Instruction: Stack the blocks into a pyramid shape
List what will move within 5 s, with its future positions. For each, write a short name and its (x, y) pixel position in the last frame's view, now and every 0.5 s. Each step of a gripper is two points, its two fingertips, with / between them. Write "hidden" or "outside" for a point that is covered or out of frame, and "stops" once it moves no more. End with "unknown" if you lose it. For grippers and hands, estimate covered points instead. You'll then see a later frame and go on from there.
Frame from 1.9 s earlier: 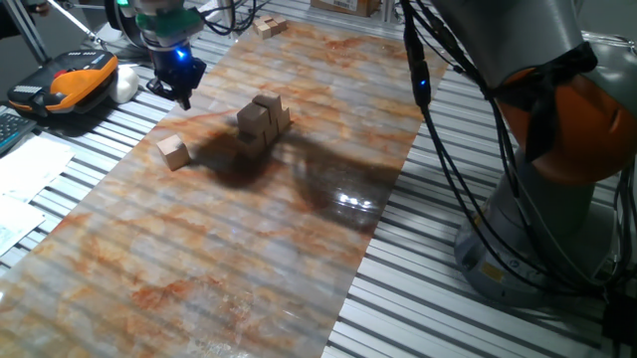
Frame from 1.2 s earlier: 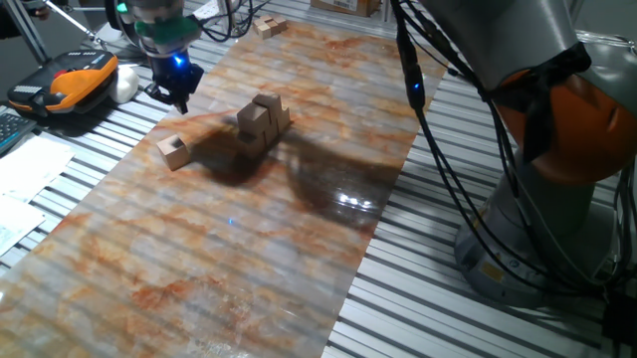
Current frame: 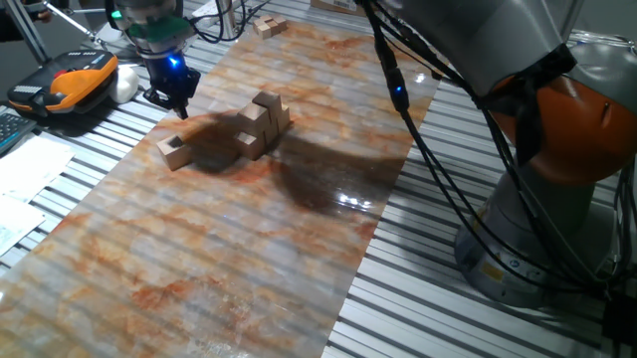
gripper: (182, 115)/(182, 115) (182, 118)/(182, 118) (182, 119)/(182, 119) (182, 119)/(182, 119) (182, 120)/(182, 120) (182, 123)/(182, 123) (173, 128)/(173, 128) (168, 132)/(168, 132) (165, 134)/(167, 133) (159, 139)/(172, 131) (156, 143)/(175, 131)

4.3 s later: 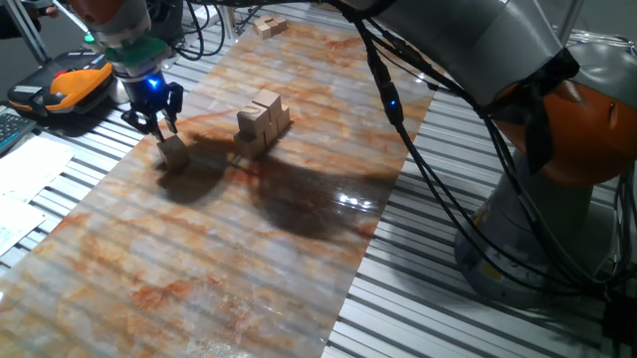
wooden cube block: (173, 152) (173, 152) (173, 152) (173, 152) (173, 152) (173, 152) (173, 152) (173, 152) (171, 149) (171, 140) (174, 134)
gripper: (161, 137)/(171, 131) (156, 142)/(175, 130) (156, 143)/(175, 132) (156, 143)/(176, 133) (151, 145)/(180, 131) (152, 148)/(180, 133) (152, 149)/(180, 135) (158, 152)/(178, 142) (158, 148)/(177, 139) (158, 139)/(177, 129) (160, 133)/(179, 123)

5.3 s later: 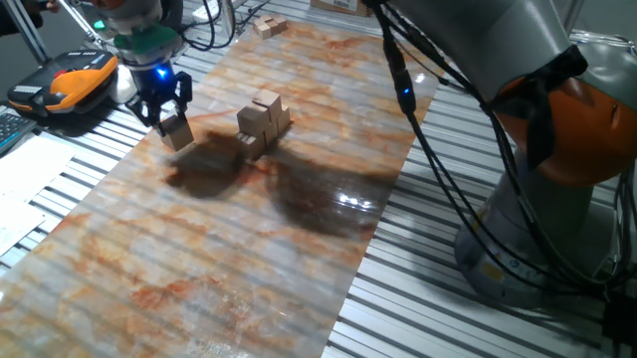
wooden cube block: (176, 132) (185, 131) (194, 124) (200, 114) (209, 105) (217, 103) (224, 102) (225, 97) (226, 89) stops
gripper: (163, 131)/(181, 120) (171, 127)/(188, 115) (182, 129)/(199, 117) (188, 111)/(204, 100) (196, 102)/(212, 91) (206, 101)/(221, 89) (215, 100)/(230, 89) (216, 97)/(230, 86) (215, 86)/(230, 75) stops

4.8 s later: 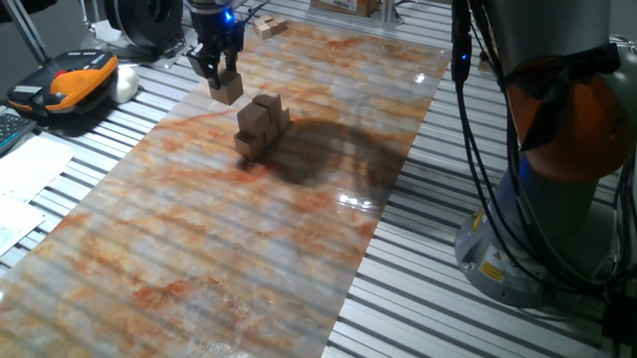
wooden cube block: (226, 87) (226, 87) (228, 87) (233, 88) (238, 90) (244, 91) (248, 91) (250, 90) stops
gripper: (216, 85)/(231, 74) (216, 85)/(231, 73) (217, 85)/(231, 74) (223, 87)/(237, 75) (231, 88)/(244, 77) (235, 89)/(248, 77) (239, 89)/(253, 78) (242, 89)/(255, 78) stops

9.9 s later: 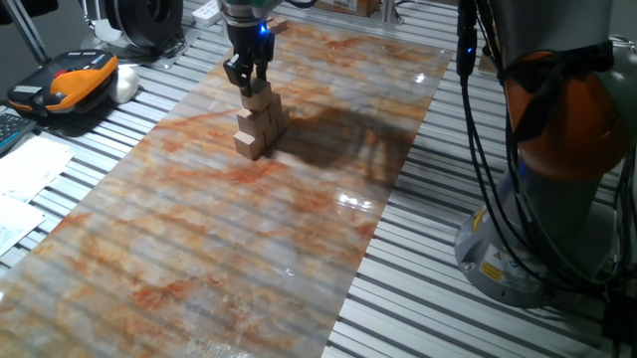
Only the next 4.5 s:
gripper: (248, 94)/(260, 82) (249, 93)/(261, 82) (248, 94)/(261, 82) (248, 94)/(261, 82) (247, 95)/(261, 82) (247, 95)/(262, 82) (244, 94)/(265, 79) (246, 88)/(266, 73) (248, 82)/(258, 74) (247, 78)/(247, 78)

